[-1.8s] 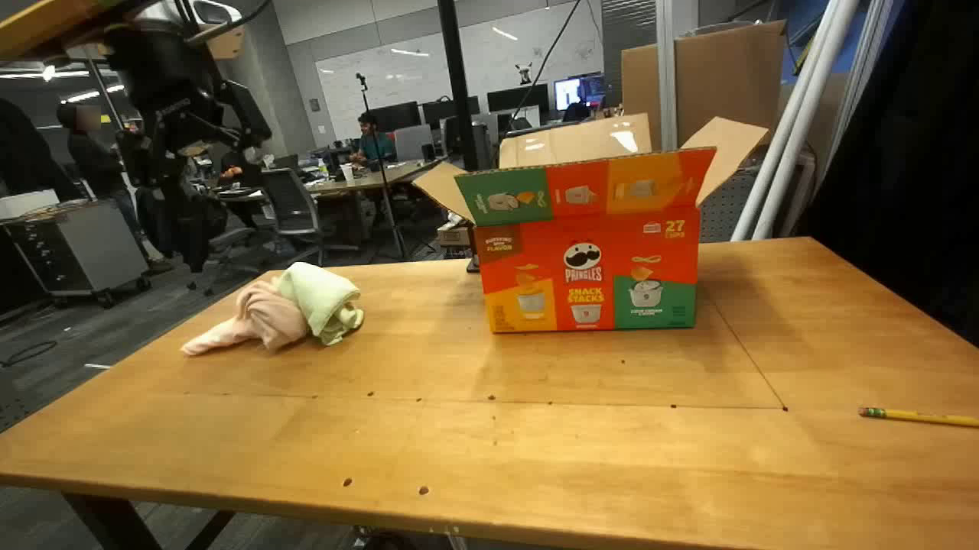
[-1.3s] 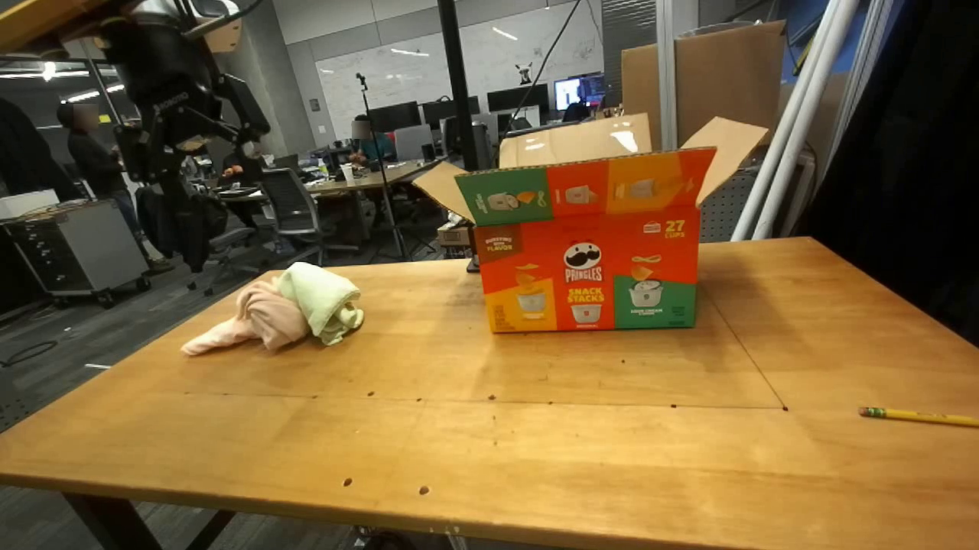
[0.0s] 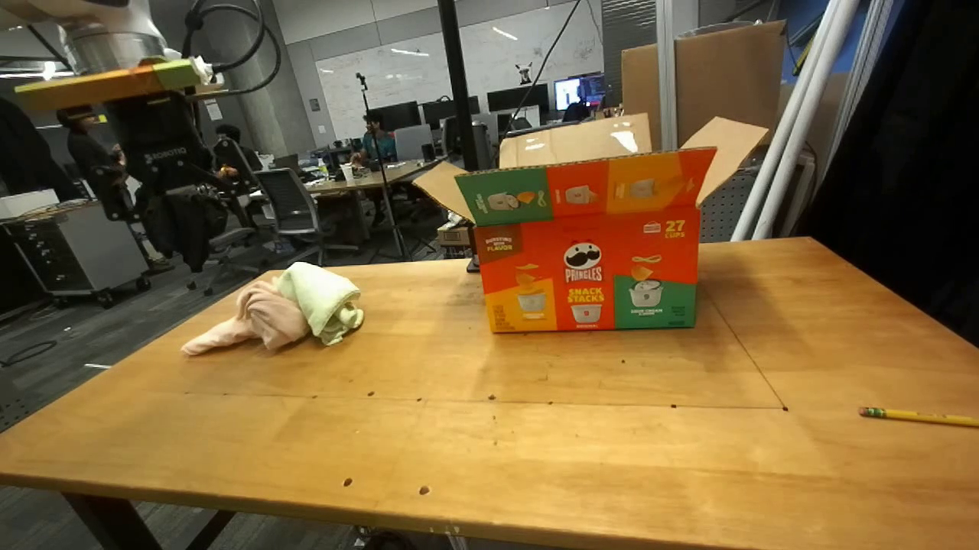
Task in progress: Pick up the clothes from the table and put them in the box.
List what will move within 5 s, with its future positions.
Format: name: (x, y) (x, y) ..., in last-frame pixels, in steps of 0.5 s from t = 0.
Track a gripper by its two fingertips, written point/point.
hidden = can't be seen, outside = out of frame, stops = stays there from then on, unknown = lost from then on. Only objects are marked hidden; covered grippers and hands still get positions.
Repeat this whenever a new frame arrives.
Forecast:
light green cloth: (321, 301) (321, 301) (321, 301) (321, 301) (322, 302) (323, 305) (323, 298) (316, 229) (309, 159) (330, 102) (415, 72)
gripper: (246, 227)/(169, 249) (247, 225)/(177, 248) (240, 244)/(177, 267) (262, 251)/(209, 274) (333, 261)/(289, 284) (333, 287)/(299, 305) (316, 290)/(307, 295) (303, 225)/(299, 227) (287, 124)/(283, 127) (325, 77)/(322, 80) (417, 42)/(413, 45)

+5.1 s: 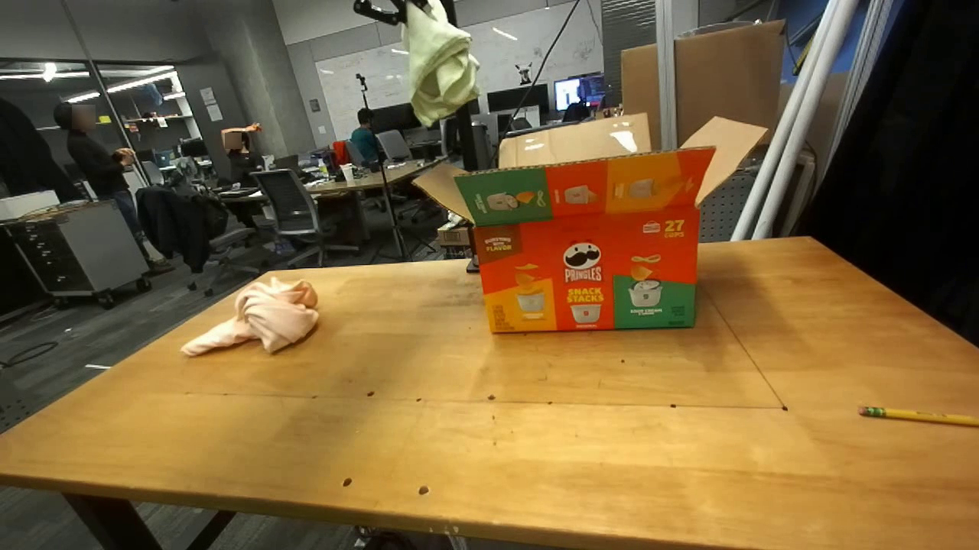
light green cloth: (439, 64) (486, 73) (504, 110) (519, 150) (528, 174) (528, 174) (528, 179) hidden hidden hidden hidden
gripper: (438, 35)/(434, 38) (486, 41)/(482, 45) (525, 102)/(520, 106) (534, 157)/(527, 161) (542, 161)/(517, 175) (542, 161)/(517, 175) (542, 161)/(517, 175) (550, 156)/(498, 184) (513, 143)/(458, 175) (427, 121)/(377, 154) (380, 154)/(330, 186)

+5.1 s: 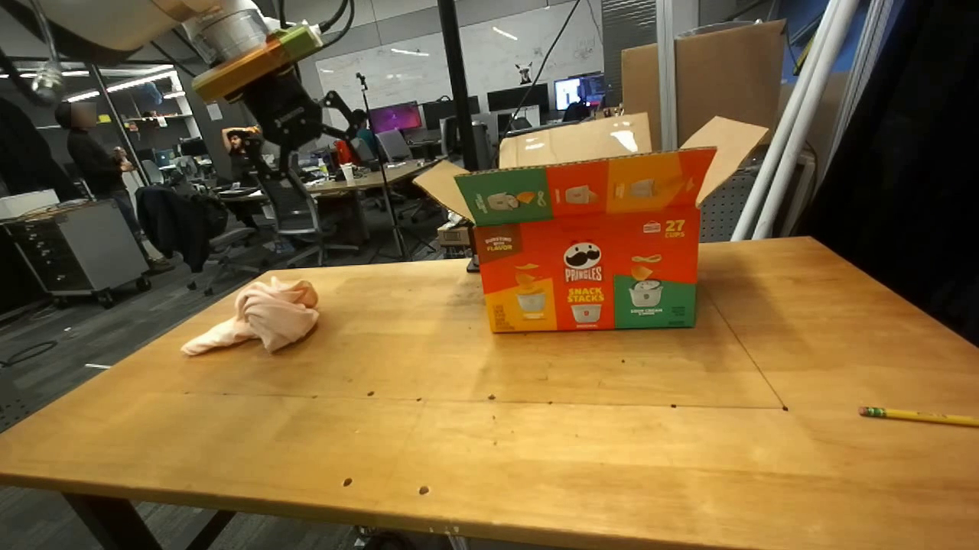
peach cloth: (262, 316) (262, 316) (262, 316) (262, 316) (262, 317) (263, 320) (264, 322) (267, 314) (283, 272) (308, 227) (346, 183)
gripper: (363, 166)/(312, 197) (301, 203)/(245, 230) (265, 223)/(204, 246) (242, 253)/(182, 278) (258, 281)/(204, 309) (300, 304)/(256, 330) (308, 323)/(293, 334) (303, 309)/(296, 314) (297, 240)/(291, 246) (311, 185)/(304, 190) (360, 149)/(353, 155)

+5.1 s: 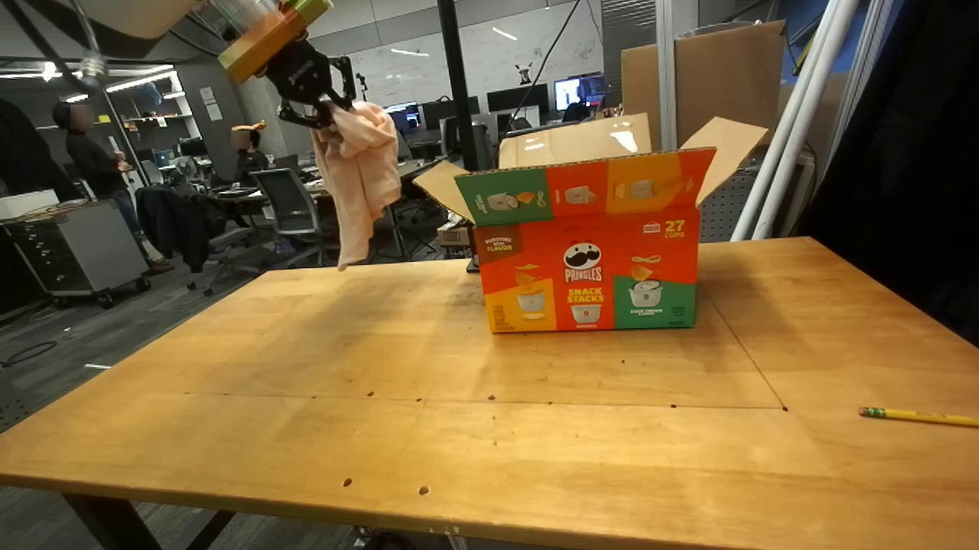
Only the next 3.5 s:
peach cloth: (356, 171) (360, 112) (415, 82) (498, 66) (540, 101) hidden hidden hidden
gripper: (361, 131)/(355, 137) (362, 67)/(356, 74) (422, 29)/(415, 36) (513, 1)/(504, 10) (554, 44)/(545, 53) (569, 92)/(554, 104) (578, 91)/(543, 117) (578, 90)/(543, 117)

